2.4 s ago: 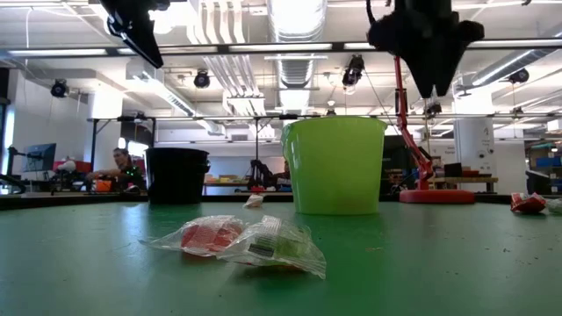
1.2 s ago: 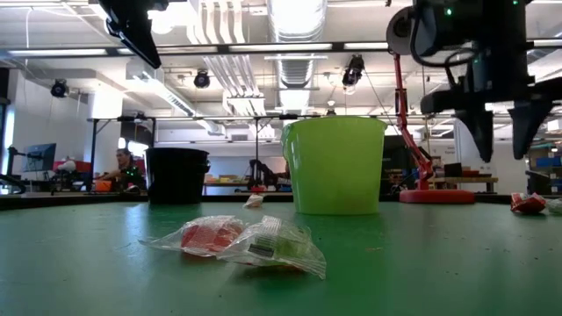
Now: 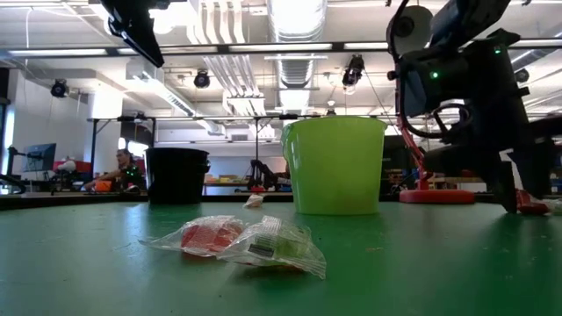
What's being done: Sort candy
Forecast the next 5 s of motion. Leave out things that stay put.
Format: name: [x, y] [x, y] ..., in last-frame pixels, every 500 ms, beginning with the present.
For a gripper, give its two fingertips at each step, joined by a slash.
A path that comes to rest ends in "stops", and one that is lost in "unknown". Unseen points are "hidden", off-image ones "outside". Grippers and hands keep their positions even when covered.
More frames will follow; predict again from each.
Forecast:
red-wrapped candy bar: [530, 204] [519, 193] [433, 119] [345, 48] [290, 13] [262, 1] hidden hidden hidden hidden [248, 15]
robot's left gripper: [161, 66]/[163, 64] [161, 66]/[163, 64] [169, 63]/[171, 61] [195, 52]/[194, 44] [214, 10]/outside outside outside outside outside outside outside
robot's right gripper: [519, 209]/[539, 204] [512, 194]/[514, 194] [421, 119]/[422, 120] [339, 52]/[340, 53] [276, 7]/[277, 8] outside outside outside outside outside outside

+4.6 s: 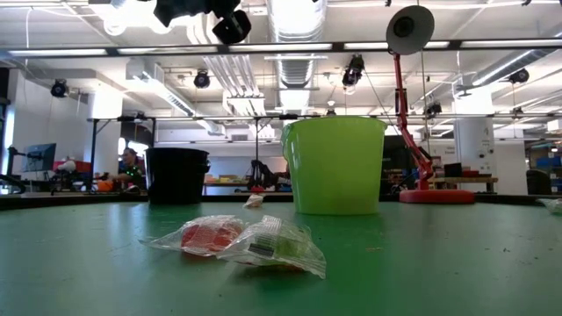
red-wrapped candy bar: hidden [248, 24] [219, 88] [194, 113] [173, 129] hidden hidden hidden hidden hidden hidden
robot's left gripper: outside [249, 12]/[248, 9] [222, 83]/[223, 81] [183, 118]/[185, 117] [177, 123]/[179, 122] [175, 124]/[181, 121] [173, 103]/[178, 100] [172, 100]/[174, 97] stops
robot's right gripper: outside [266, 2]/[277, 13] [292, 47]/[302, 51] [308, 70]/[316, 71] [316, 74]/[323, 75] [317, 75]/[324, 75] [341, 62]/[349, 65] [346, 27]/[356, 35] [357, 2]/[374, 12] [396, 20]/[417, 30] [381, 56]/[402, 65]

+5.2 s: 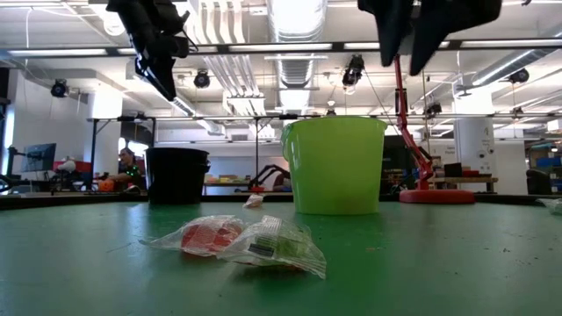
green candy in clear wrapper: hidden hidden hidden hidden hidden hidden hidden hidden hidden [390, 114] [335, 95]
robot's right gripper: [393, 64]/[415, 72] [491, 98]/[527, 96] [522, 93]/[558, 92] outside/[549, 118] outside outside outside outside outside [453, 132]/[453, 132] [337, 93]/[338, 93]

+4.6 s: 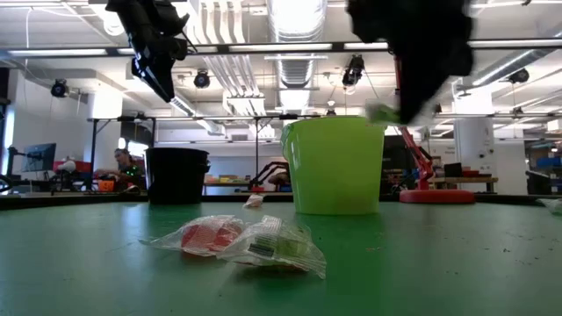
green candy in clear wrapper: [390, 114] [321, 90] [321, 104] [322, 111] hidden hidden hidden hidden hidden hidden hidden
robot's left gripper: [169, 101]/[172, 98] [170, 106]/[173, 103] [166, 106]/[169, 103] [166, 106]/[168, 103] [165, 106]/[169, 103] [165, 106]/[169, 103] [174, 108]/[178, 105] [182, 113]/[187, 108] [212, 113]/[221, 105] [227, 121]/[238, 115] [235, 145]/[247, 139]
robot's right gripper: [413, 119]/[413, 120] [334, 96]/[334, 96] [334, 112]/[335, 112] [341, 120]/[341, 120] [346, 124]/[346, 124] [347, 126]/[349, 128] [344, 129]/[347, 127] [343, 128]/[348, 126] [344, 130]/[349, 128] [350, 125]/[356, 123] [378, 108]/[385, 107]

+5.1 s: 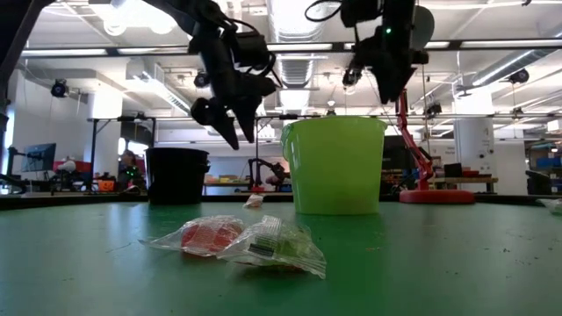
pale orange wrapped candy: [254, 202] [254, 202] [259, 202] [258, 178] [256, 155] [265, 135] [290, 120] [315, 105] hidden hidden hidden
robot's left gripper: [237, 148]/[250, 142] [244, 174]/[259, 169] [255, 205]/[270, 202] [253, 209]/[255, 209] [236, 178]/[236, 178] [263, 112]/[263, 112] [294, 91]/[294, 91] [308, 96]/[308, 96] [322, 82]/[323, 72] [280, 58]/[281, 47] [244, 61]/[243, 49]
robot's right gripper: [385, 103]/[392, 102] [400, 86]/[406, 85] [404, 84]/[409, 84] [408, 79]/[412, 79] [409, 78]/[412, 78] [408, 78]/[412, 78] [408, 78]/[412, 78] [408, 78]/[412, 78] [415, 79]/[418, 78] [428, 65]/[432, 68] [430, 55]/[435, 59]

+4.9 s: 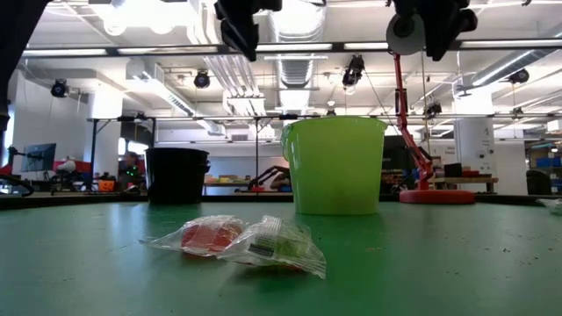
red candy in clear wrapper: [205, 236] [205, 236] [205, 236] [205, 236] [205, 236] [204, 237] [202, 239] [207, 246] [202, 226] [188, 188] [234, 131]
green candy in barcoded clear wrapper: [277, 247] [277, 247] [277, 247] [277, 247] [277, 247] [277, 247] [277, 247] [285, 248] [291, 248] stops
robot's left gripper: [254, 58]/[253, 47] [216, 44]/[210, 30] [204, 34]/[203, 17] [185, 42]/[197, 19] [214, 80]/[246, 49] [191, 183]/[230, 174] [172, 212]/[204, 220] [169, 242]/[201, 252] [200, 285]/[202, 286] [193, 195]/[193, 195] [231, 113]/[231, 113]
robot's right gripper: [431, 55]/[435, 59] [439, 44]/[444, 50] [456, 27]/[460, 35] [474, 15]/[471, 24] [489, 2]/[483, 14] outside/[488, 12] outside/[505, 1] outside outside outside outside

